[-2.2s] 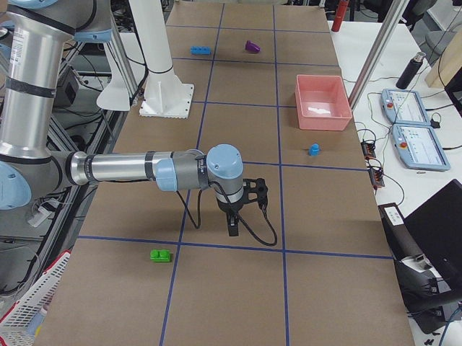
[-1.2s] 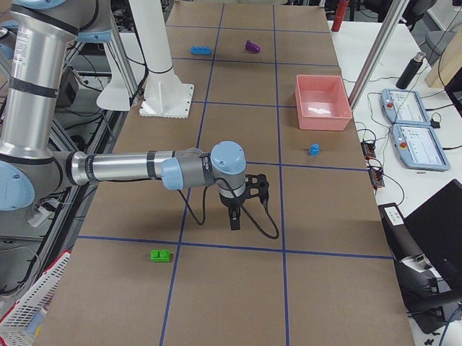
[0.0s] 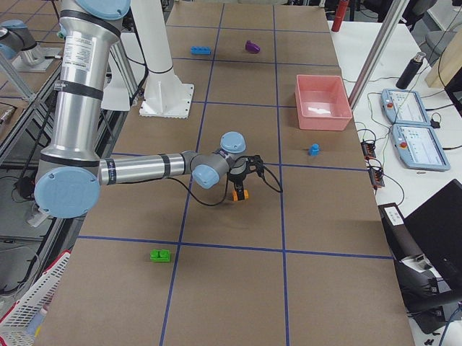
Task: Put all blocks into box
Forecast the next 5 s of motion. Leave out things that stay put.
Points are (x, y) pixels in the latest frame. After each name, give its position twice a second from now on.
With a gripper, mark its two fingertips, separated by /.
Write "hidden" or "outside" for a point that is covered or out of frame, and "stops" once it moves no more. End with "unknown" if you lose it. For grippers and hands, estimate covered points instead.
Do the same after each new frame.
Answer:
orange block: (240, 195) (240, 195) (244, 189) (254, 174) (278, 144) (307, 112) (321, 103) (328, 102) (321, 107) (314, 112) (312, 113)
robot's right gripper: (237, 181)/(241, 199) (237, 185)/(240, 199) (237, 189)/(239, 195) (248, 172)/(250, 179) (275, 142)/(277, 148) (303, 107)/(305, 113) (324, 93)/(325, 98) (324, 100)/(325, 105) (319, 104)/(320, 109) (319, 99)/(321, 111) (323, 88)/(325, 101)

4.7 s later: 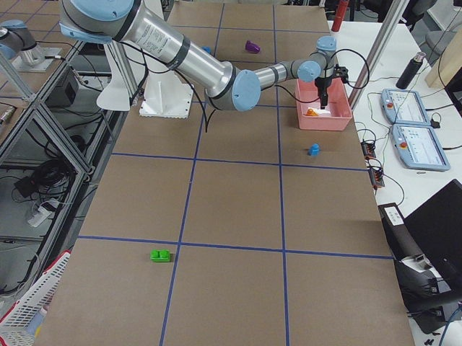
purple block: (253, 47) (253, 47) (253, 47) (253, 47) (253, 47) (254, 47) (255, 47) (264, 50) (279, 55) (298, 62) (318, 70)
robot's left gripper: outside outside (260, 19)/(254, 23) (256, 33)/(249, 39) (254, 39)/(247, 46) (251, 44)/(247, 48) (251, 45)/(249, 47) (261, 49)/(260, 51) (277, 57)/(277, 59) (298, 62)/(299, 64) (313, 69)/(315, 72)
robot's right gripper: (320, 96)/(323, 108) (322, 87)/(324, 100) (310, 105)/(313, 120) (284, 132)/(287, 148) (274, 138)/(277, 154) stops

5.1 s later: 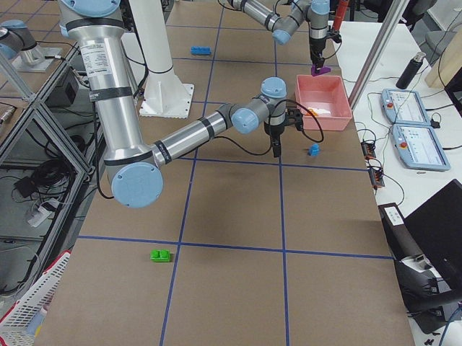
purple block: (320, 71) (318, 83) (315, 95) hidden hidden hidden hidden hidden hidden (315, 95) (315, 95)
small blue block: (314, 150) (314, 150) (314, 150) (314, 150) (314, 150) (314, 150) (314, 150) (320, 136) (326, 122) (332, 107) (324, 105)
robot's left gripper: (314, 69)/(316, 73) (314, 74)/(317, 79) (308, 72)/(312, 81) (288, 58)/(288, 66) (271, 46)/(269, 53) stops
robot's right gripper: (273, 140)/(276, 156) (273, 140)/(276, 156) (276, 140)/(279, 157) (295, 134)/(298, 149) (310, 135)/(315, 149) (312, 141)/(317, 154) (312, 143)/(316, 156) (314, 147)/(316, 153) (321, 138)/(323, 143) (333, 107)/(334, 113) (327, 84)/(327, 89)

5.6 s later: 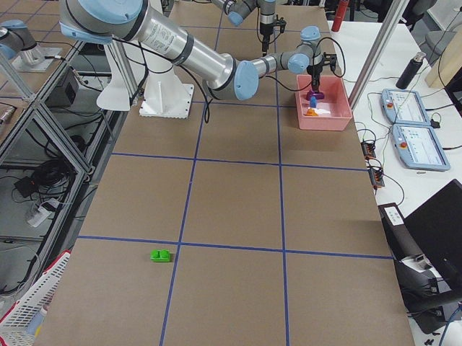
robot's left gripper: (267, 49)/(264, 56) (266, 49)/(263, 56) (258, 42)/(255, 49) (241, 36)/(239, 43) (222, 40)/(220, 49) (211, 40)/(209, 50) (206, 41)/(202, 50) (204, 45)/(201, 53) (202, 48)/(200, 52) stops
robot's right gripper: (318, 87)/(318, 92) (318, 82)/(317, 94) (319, 74)/(318, 87) (304, 78)/(304, 91) (276, 97)/(277, 111) (249, 120)/(251, 135) (240, 126)/(243, 143) (238, 132)/(242, 150) stops

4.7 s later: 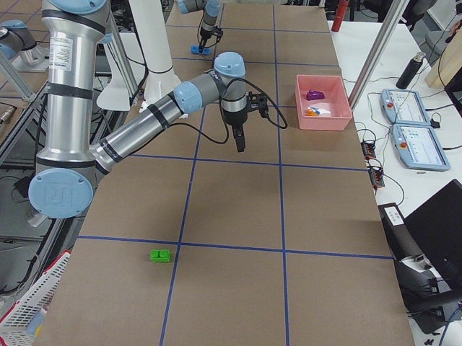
long blue block: (201, 50) (212, 48) (224, 46) (244, 49) (271, 55) (294, 65) (306, 79) (315, 92) (320, 102) (323, 107) (323, 107)
robot's left gripper: (202, 49)/(200, 52) (202, 48)/(200, 51) (219, 48)/(218, 50) (240, 44)/(240, 46) (265, 49)/(266, 52) (299, 62)/(302, 65) (314, 69)/(318, 72) (310, 71)/(317, 78) (290, 62)/(295, 69) (264, 40)/(263, 47) (257, 26)/(253, 34)
robot's right gripper: (237, 133)/(241, 151) (237, 134)/(241, 152) (234, 144)/(240, 162) (230, 161)/(236, 180) (226, 176)/(233, 197) (225, 198)/(232, 221) (219, 209)/(223, 232) (220, 209)/(220, 232) (210, 209)/(209, 232) (189, 221)/(185, 244) (177, 230)/(175, 253)

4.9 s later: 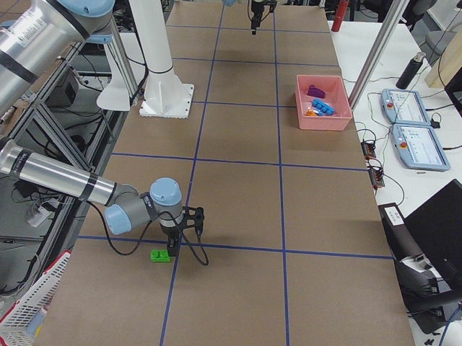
green block: (160, 255) (160, 255) (160, 255) (162, 254) (164, 252) (168, 249) (201, 221) (235, 194) (272, 152) (301, 113) (312, 96)
robot's right gripper: (178, 230)/(176, 252) (168, 238)/(166, 260) (165, 245)/(161, 266) (163, 247)/(159, 266) (161, 250)/(160, 261) (167, 245)/(167, 253) (188, 222)/(188, 230) (235, 190)/(235, 198) (276, 148)/(276, 155) (301, 108)/(302, 114) (318, 92)/(318, 97)

